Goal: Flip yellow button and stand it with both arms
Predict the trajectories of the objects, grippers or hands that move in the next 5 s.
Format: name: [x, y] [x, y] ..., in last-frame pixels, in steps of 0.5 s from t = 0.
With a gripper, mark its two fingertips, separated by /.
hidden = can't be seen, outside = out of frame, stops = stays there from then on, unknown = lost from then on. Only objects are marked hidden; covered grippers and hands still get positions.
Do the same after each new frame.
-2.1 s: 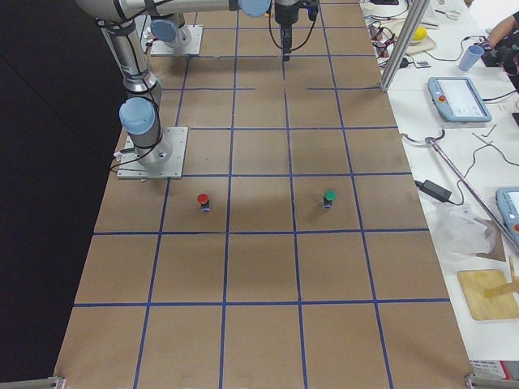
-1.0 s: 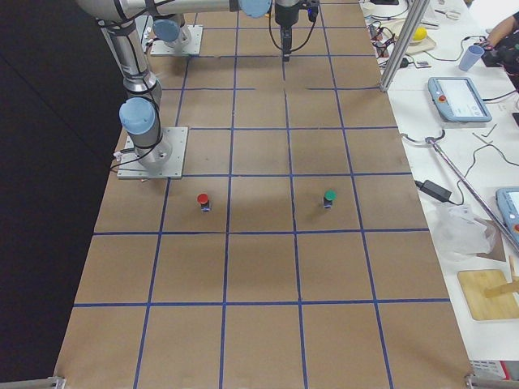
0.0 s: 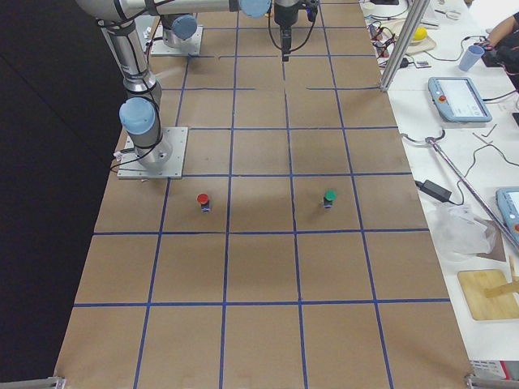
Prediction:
robot's left gripper: outside outside/[270, 2] [275, 2]/[268, 8] [273, 6]/[267, 11] [273, 7]/[270, 10] [276, 6]/[274, 9] [277, 12]/[276, 13] [276, 20]/[275, 17] [276, 6]/outside outside outside
robot's right gripper: [284, 45]/[285, 61] [283, 46]/[285, 61] [284, 47]/[285, 62] [284, 46]/[285, 61] [283, 45]/[285, 60] [284, 45]/[285, 60] [283, 46]/[285, 61] [284, 46]/[285, 61] [286, 45]/[283, 64] [282, 26]/[270, 49] outside/[270, 6]

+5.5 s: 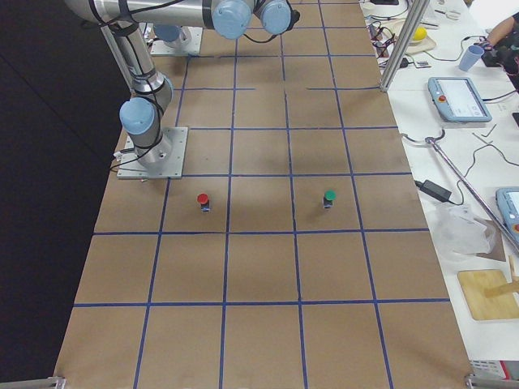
yellow push button: hidden hidden hidden hidden hidden hidden hidden [274, 54] [269, 88] [267, 126] [269, 166]
robot's left gripper: outside outside outside outside outside outside outside [271, 8]/outside [275, 1]/[281, 1] outside/[274, 1] outside
robot's right gripper: outside outside outside outside outside outside outside/[280, 8] [272, 46]/[273, 57] [265, 86]/[271, 93] [267, 133]/[278, 136] [266, 172]/[277, 170]

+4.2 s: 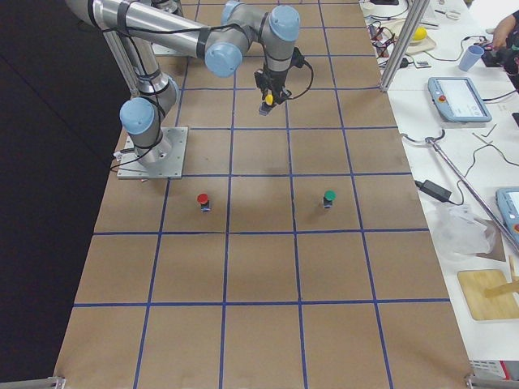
yellow push button: [266, 105] [268, 146] [270, 184] [268, 189] [266, 194] [264, 198] stops
robot's right gripper: [266, 110]/[275, 116] [266, 153]/[277, 154] [266, 184]/[277, 181] [266, 192]/[275, 186] [263, 193]/[270, 186] [259, 199]/[267, 192] [260, 201]/[268, 193] [259, 203]/[279, 189] [276, 175]/[300, 163] [279, 115]/[306, 109] [273, 80]/[301, 83]

